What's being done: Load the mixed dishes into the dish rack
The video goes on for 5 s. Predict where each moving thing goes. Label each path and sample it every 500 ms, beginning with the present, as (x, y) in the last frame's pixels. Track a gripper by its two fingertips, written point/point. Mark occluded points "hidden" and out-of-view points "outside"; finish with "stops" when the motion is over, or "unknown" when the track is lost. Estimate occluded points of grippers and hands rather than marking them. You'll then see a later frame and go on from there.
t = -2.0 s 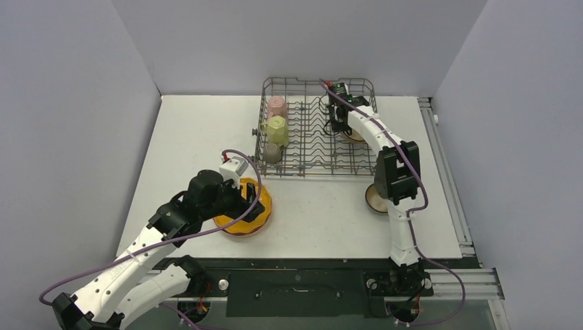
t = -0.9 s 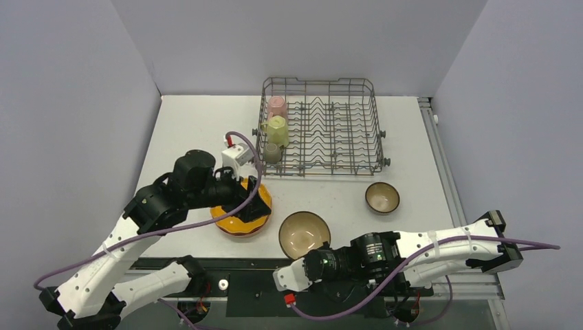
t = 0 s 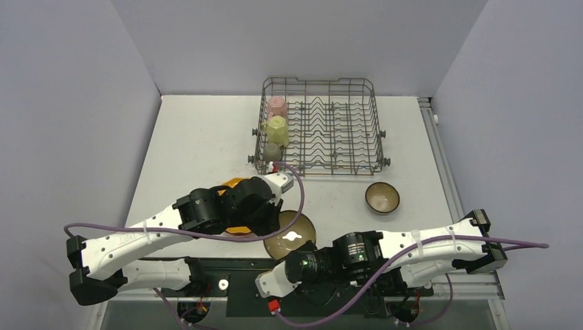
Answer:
large brown bowl with tan interior: (290, 235) (271, 230) (272, 222) (272, 217) (273, 217) (273, 217) (274, 217) (275, 217) (284, 214) (305, 191) (327, 148)
robot's left gripper: (277, 226)/(277, 226) (259, 223)/(260, 224) (265, 215)/(266, 215) (264, 215)/(265, 215) (265, 213)/(266, 213) (266, 215)/(267, 215) (267, 215)/(268, 215) (267, 215)/(270, 215) (266, 212)/(275, 212) (253, 197)/(266, 198) (249, 197)/(264, 200)
robot's right gripper: (296, 259)/(294, 254) (315, 209)/(334, 190) (283, 224)/(299, 217) (280, 222)/(293, 220) (280, 219)/(291, 221) (279, 220)/(288, 221) (279, 220)/(287, 221) (280, 219)/(288, 221) (286, 217)/(295, 220) (308, 192)/(320, 196) (332, 140)/(345, 148)

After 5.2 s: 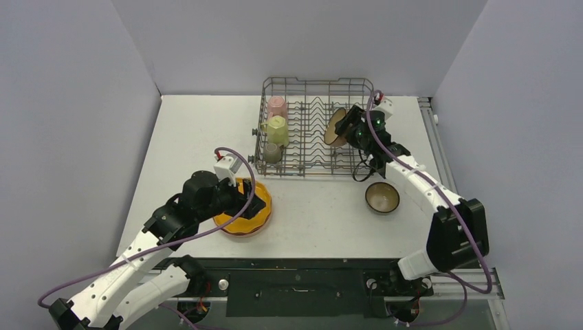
large brown bowl with tan interior: (337, 128) (338, 134) (340, 142) (342, 141) (342, 141) (340, 142) (330, 155) (309, 189) (294, 212) (286, 222) (281, 226)
robot's left gripper: (249, 199)/(264, 203) (250, 203)/(264, 207) (250, 203)/(264, 207) (249, 202)/(264, 207) (248, 202)/(263, 207) (247, 204)/(263, 208) (247, 203)/(263, 207) (246, 191)/(262, 195) (258, 206)/(277, 213) (261, 215)/(269, 217) (267, 222)/(268, 222)
robot's right gripper: (338, 124)/(352, 132) (359, 102)/(359, 102) (355, 109)/(358, 110) (351, 129)/(362, 132) (348, 139)/(359, 144) (349, 148)/(349, 148) (360, 133)/(361, 133) (328, 186)/(329, 186) (305, 210)/(306, 210) (302, 213)/(302, 213) (302, 206)/(315, 201)

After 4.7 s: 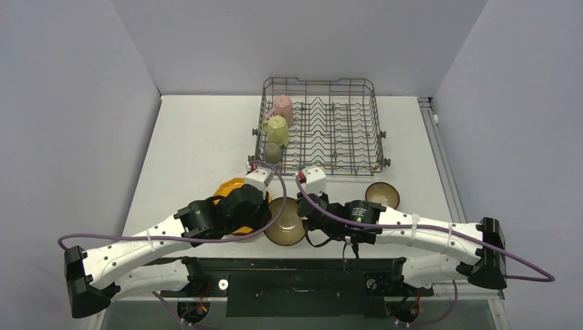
large brown bowl with tan interior: (285, 222) (279, 229) (287, 239) (283, 246) (280, 252) (286, 248) (293, 243) (299, 228) (306, 212) (305, 197) (312, 186)
robot's left gripper: (270, 215)/(270, 215) (268, 226)/(268, 226) (280, 238)/(280, 238) (277, 246)/(277, 246) (274, 250)/(274, 250) (273, 250)/(274, 251) (271, 244)/(278, 248) (266, 217)/(278, 220) (255, 200)/(269, 203) (262, 208)/(274, 210) (270, 210)/(279, 210)
robot's right gripper: (302, 212)/(303, 212) (310, 209)/(324, 201) (298, 254)/(301, 232) (301, 269)/(295, 249) (291, 272)/(286, 263) (289, 277)/(289, 276) (297, 267)/(297, 266) (301, 257)/(300, 256) (302, 230)/(302, 229) (300, 208)/(301, 208) (308, 193)/(309, 193)

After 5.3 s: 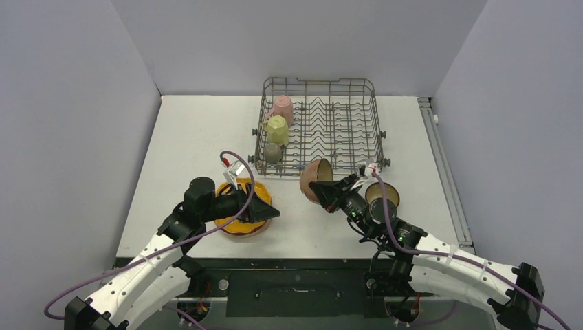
large brown bowl with tan interior: (316, 181) (308, 195) (300, 209) (292, 224) (287, 231) (283, 231) (277, 227) stops
robot's left gripper: (271, 211)/(279, 211) (268, 209)/(276, 210) (265, 205)/(276, 208) (264, 218)/(274, 222) (265, 225)/(272, 229) (271, 226)/(271, 226) (261, 224)/(261, 224) (259, 221)/(259, 221) (261, 218)/(261, 218) (263, 221)/(263, 221) (266, 222)/(267, 222)
robot's right gripper: (311, 182)/(311, 182) (308, 195)/(309, 194) (302, 242)/(302, 242) (300, 255)/(300, 254) (295, 256)/(295, 255) (286, 256)/(285, 252) (305, 214)/(316, 197) (300, 211)/(320, 203) (288, 214)/(309, 211) (284, 217)/(301, 219) (284, 221)/(294, 223)

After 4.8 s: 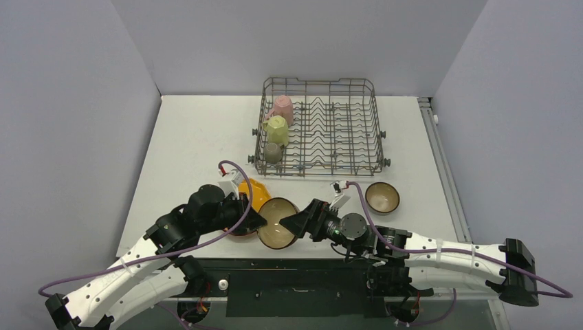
large brown bowl with tan interior: (278, 223) (278, 223) (280, 223) (280, 223) (287, 214) (303, 192) (319, 164) (332, 141) (345, 124) (357, 126) (353, 127)
robot's left gripper: (266, 221)/(266, 221) (266, 221)/(266, 221) (267, 221)/(267, 221) (268, 222)/(268, 222) (268, 218)/(274, 218) (258, 200)/(268, 200) (255, 200)/(266, 200) (258, 205)/(268, 206) (261, 207)/(270, 208) (263, 209)/(271, 211) (264, 211)/(271, 212)
robot's right gripper: (282, 220)/(295, 222) (287, 221)/(296, 224) (284, 222)/(292, 225) (285, 224)/(292, 227) (289, 222)/(297, 225) (304, 201)/(314, 206) (322, 162)/(331, 171) (336, 132)/(343, 143) (345, 115)/(356, 126) (359, 110)/(373, 112) (359, 101)/(359, 101)

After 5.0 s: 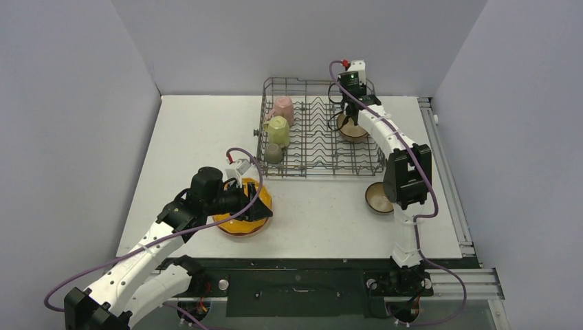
large brown bowl with tan interior: (353, 127) (353, 127) (354, 128) (355, 129) (345, 128) (329, 118) (325, 116) (331, 123) (334, 130) (343, 133) (347, 137)
robot's right gripper: (359, 101)/(359, 101) (348, 108)/(359, 108) (336, 124)/(344, 124) (336, 125)/(336, 125) (334, 116)/(335, 116) (321, 96)/(321, 96) (331, 105)/(330, 106) (335, 112)/(335, 112) (338, 121)/(338, 125) (352, 127)/(355, 133) (351, 127)/(360, 134)

